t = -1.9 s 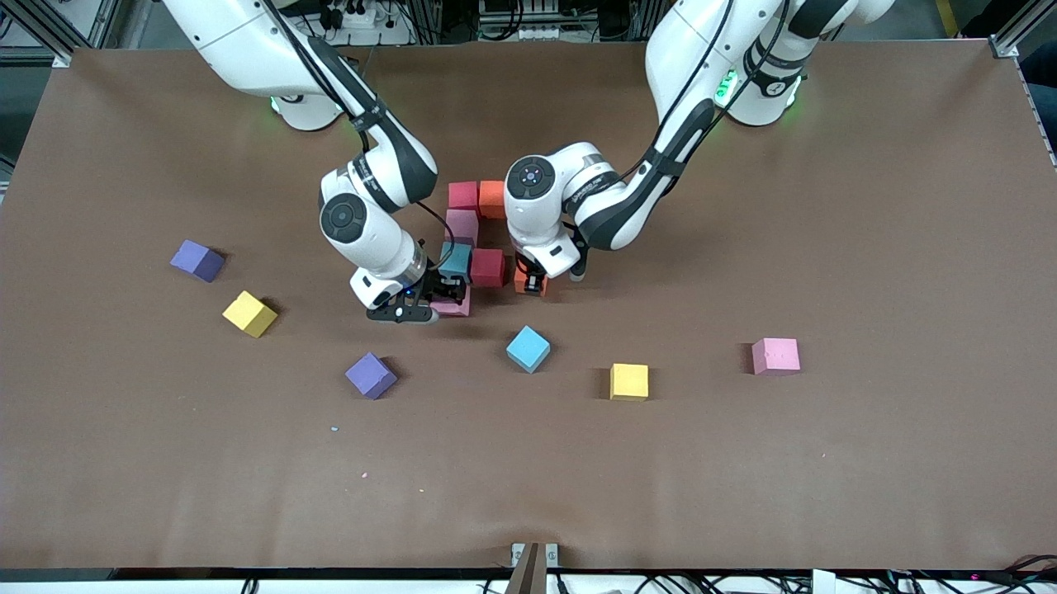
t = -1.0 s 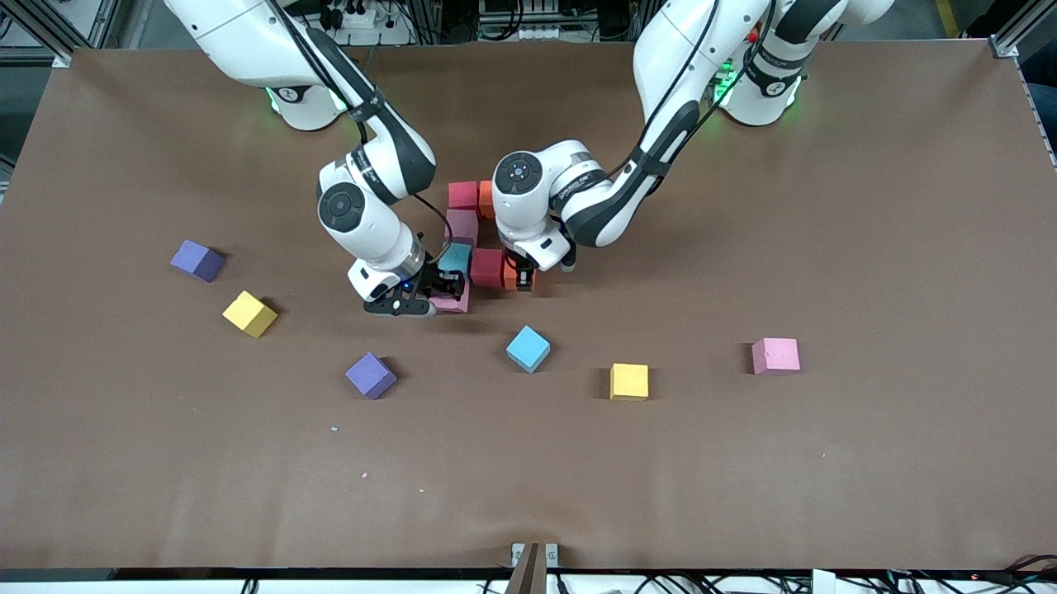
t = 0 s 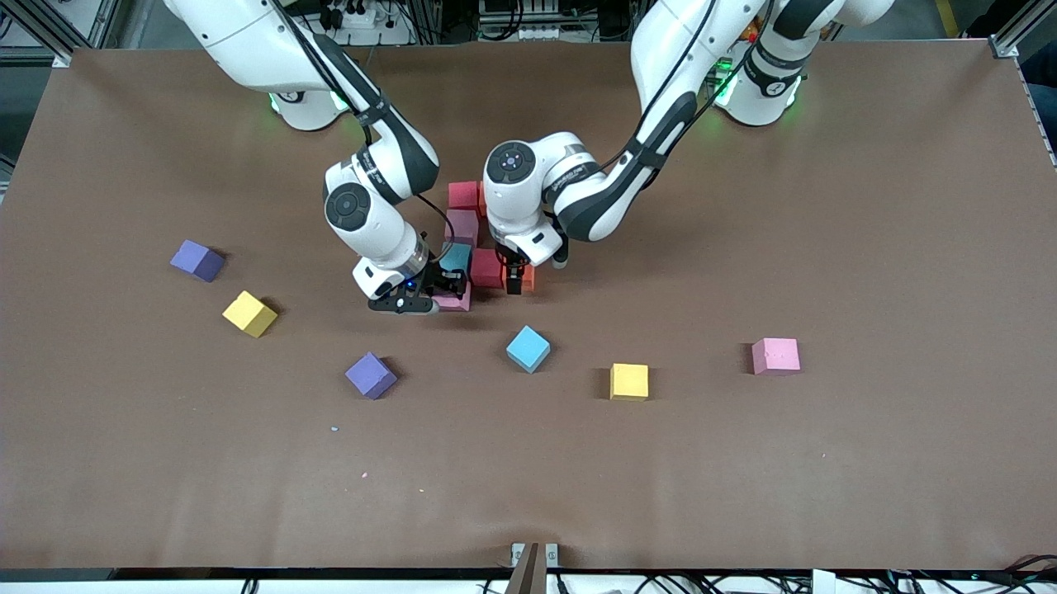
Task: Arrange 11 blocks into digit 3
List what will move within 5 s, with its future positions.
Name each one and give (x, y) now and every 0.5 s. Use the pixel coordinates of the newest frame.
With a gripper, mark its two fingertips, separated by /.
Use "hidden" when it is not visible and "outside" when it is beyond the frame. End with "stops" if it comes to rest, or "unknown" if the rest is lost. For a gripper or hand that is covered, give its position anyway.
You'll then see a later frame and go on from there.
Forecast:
purple block: (370, 375) (370, 375) (370, 375) (370, 375) (370, 375) (370, 375) (370, 375) (371, 375) (370, 375) (375, 376) (402, 372)
robot's left gripper: (516, 289)/(517, 251) (533, 291)/(533, 250) (597, 338)/(597, 292) (630, 356)/(629, 309) (631, 356)/(630, 309) (632, 356)/(630, 310) (636, 366)/(636, 320) (628, 383)/(629, 337) (566, 366)/(579, 325) (534, 378)/(552, 340) (525, 373)/(545, 338)
robot's right gripper: (436, 295)/(459, 295) (437, 294)/(460, 294) (424, 292)/(464, 293) (423, 295)/(463, 296) (395, 316)/(436, 320) (346, 340)/(387, 348) (326, 360)/(363, 375) (343, 363)/(376, 386) (347, 365)/(378, 387) (356, 371)/(376, 385) (379, 372)/(398, 383)

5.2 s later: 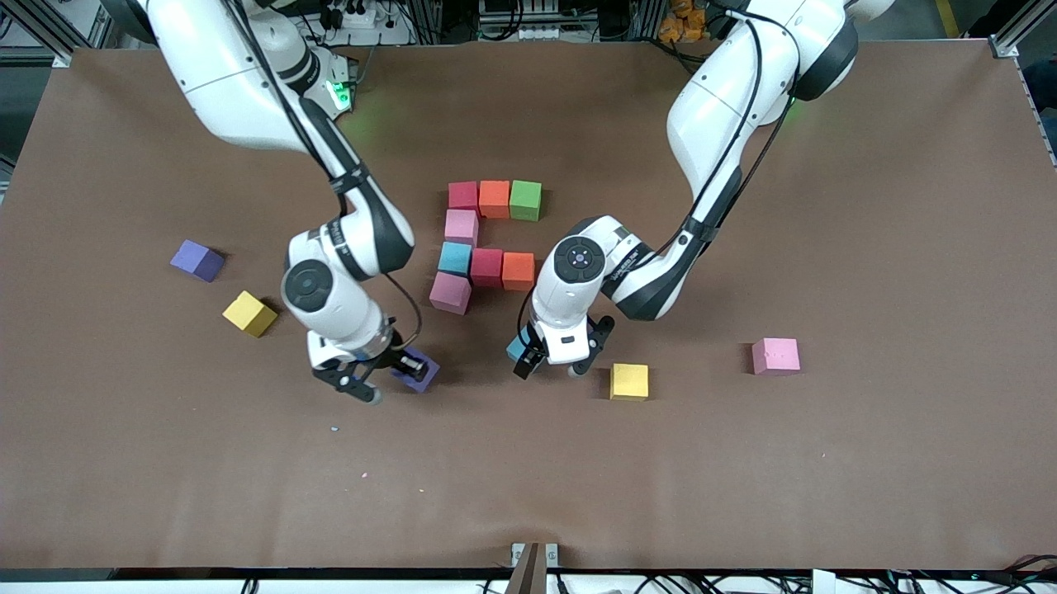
purple block: (415, 370) (438, 354) (436, 348) (437, 339) (440, 329) (441, 325) stops
light blue block: (528, 348) (528, 348) (531, 348) (541, 351) (560, 359) (585, 370) (591, 373) (591, 373) (590, 372) (584, 368) (565, 356)
robot's left gripper: (525, 372)/(547, 338) (521, 368)/(546, 336) (520, 363)/(540, 337) (526, 360)/(540, 339) (558, 373)/(563, 347) (585, 387)/(583, 359) (591, 388)/(587, 360) (592, 388)/(586, 360) (591, 387)/(586, 359) (586, 383)/(580, 356) (565, 370)/(560, 343)
robot's right gripper: (399, 367)/(420, 377) (424, 353)/(449, 359) (420, 349)/(448, 352) (420, 341)/(449, 343) (424, 328)/(452, 330) (429, 324)/(458, 324) (427, 323)/(456, 323) (425, 321)/(454, 321) (420, 317)/(459, 317) (394, 320)/(439, 322) (350, 307)/(397, 314)

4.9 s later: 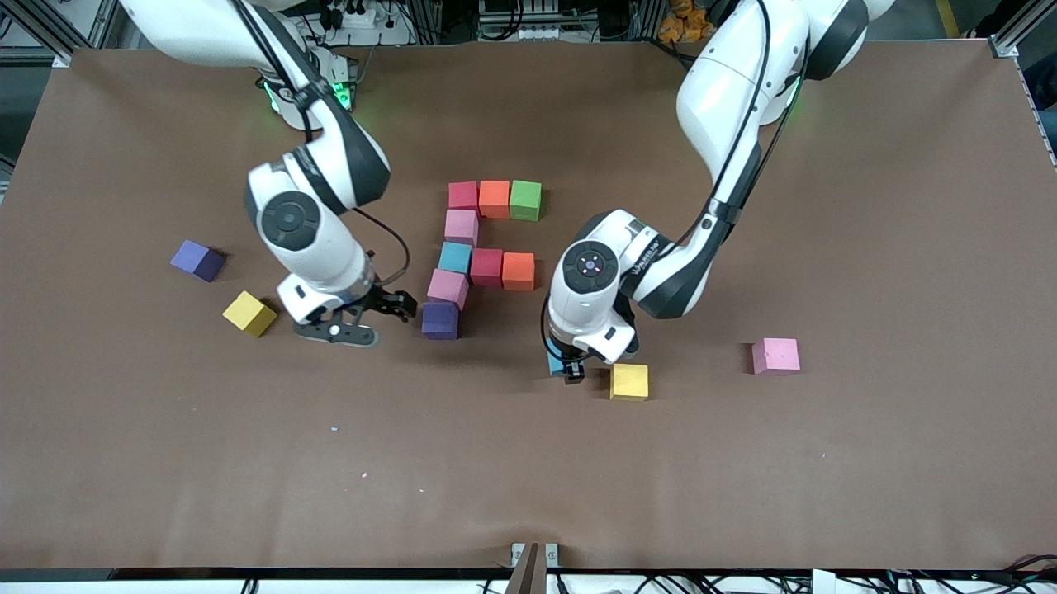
light blue block: (566, 358) (563, 355) (563, 355) (563, 355) (558, 352) (541, 344) (527, 341) (516, 338) (508, 337) (502, 337) (495, 334)
robot's left gripper: (567, 372)/(562, 345) (563, 369)/(558, 342) (563, 370)/(558, 342) (563, 370)/(558, 342) (560, 369)/(556, 341) (541, 359)/(538, 332) (528, 357)/(526, 330) (515, 354)/(514, 328) (506, 353)/(505, 327) (502, 355)/(501, 330) (493, 350)/(493, 325)
robot's right gripper: (359, 311)/(405, 318) (307, 303)/(359, 309) (252, 288)/(308, 289) (170, 270)/(229, 264) (139, 259)/(200, 251) (123, 252)/(184, 245) (108, 249)/(169, 243) (120, 261)/(180, 253) (108, 263)/(166, 256) stops

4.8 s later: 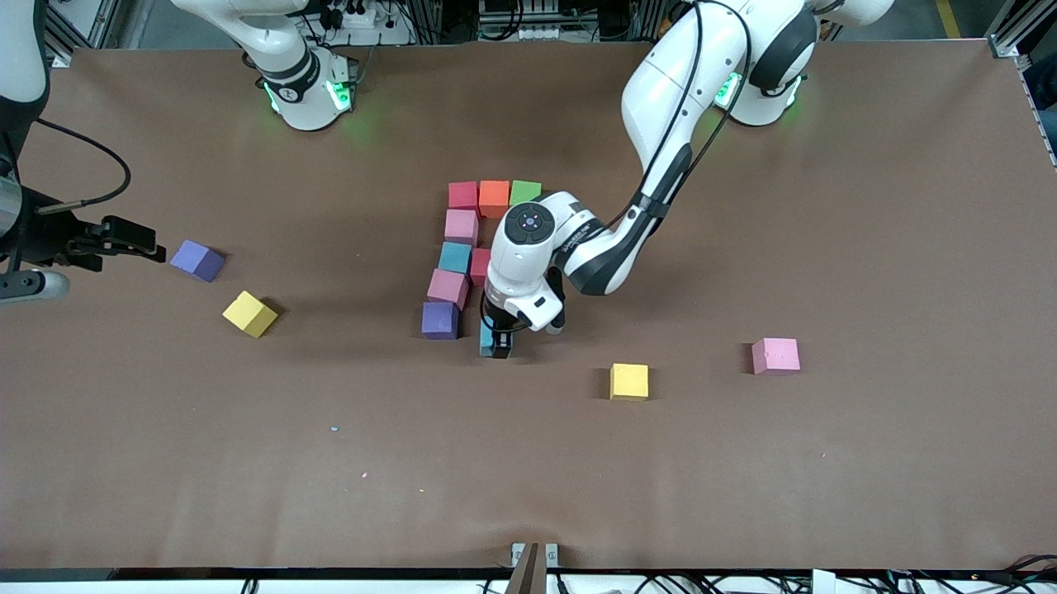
robot's left gripper: (495, 351)/(495, 327) (488, 347)/(488, 323) (482, 342)/(483, 318) (481, 342)/(482, 318) (480, 344)/(481, 316) (475, 348)/(476, 310) (479, 343)/(480, 303) (548, 374)/(548, 330) (621, 379)/(623, 333) (639, 378)/(642, 333) (643, 384)/(645, 340)

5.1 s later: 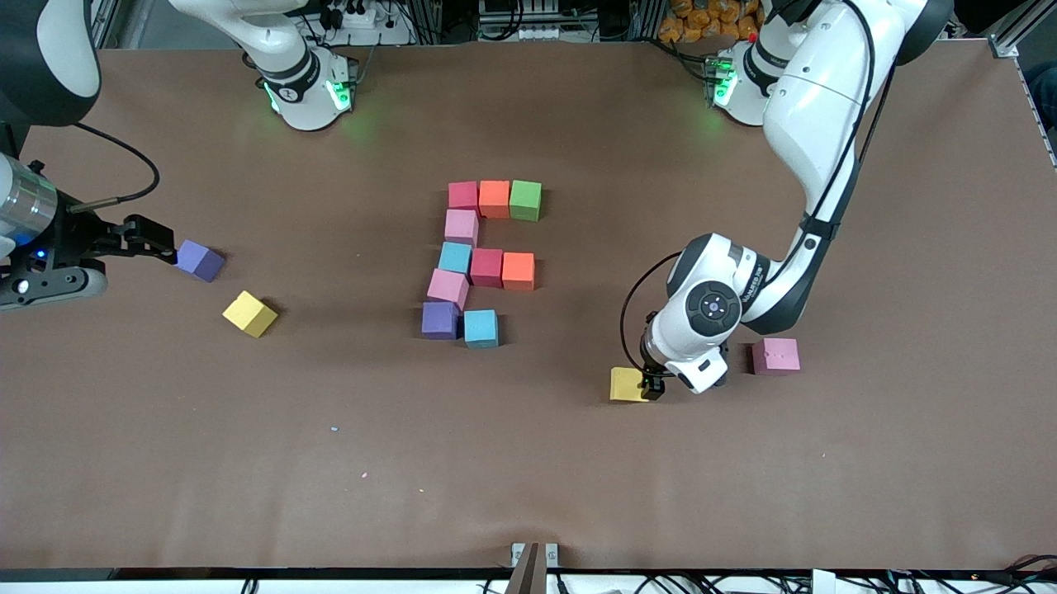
yellow block: (629, 384) (628, 381) (628, 381) (628, 381) (628, 381) (613, 377) (572, 363) (538, 342) (522, 338) stops
robot's left gripper: (643, 386)/(645, 342) (643, 391)/(644, 346) (653, 404)/(652, 360) (644, 405)/(644, 361) (633, 403)/(634, 362) (629, 400)/(630, 373) (575, 380)/(577, 354) (540, 359)/(543, 335) (524, 354)/(528, 331) (520, 352)/(524, 329) (520, 349)/(521, 325)

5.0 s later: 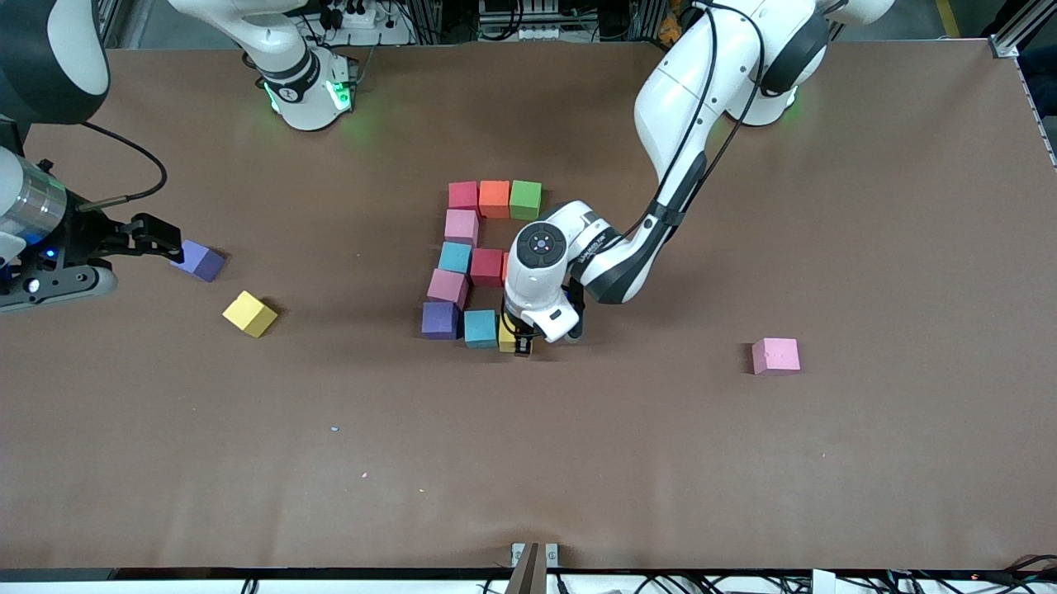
robot's left gripper: (520, 349)/(521, 325) (518, 346)/(519, 322) (516, 344)/(518, 321) (514, 353)/(517, 312) (522, 348)/(524, 304) (636, 398)/(633, 345) (760, 402)/(759, 345) (792, 345)/(808, 292) (828, 269)/(863, 229) (863, 249)/(920, 228) (834, 217)/(901, 208)

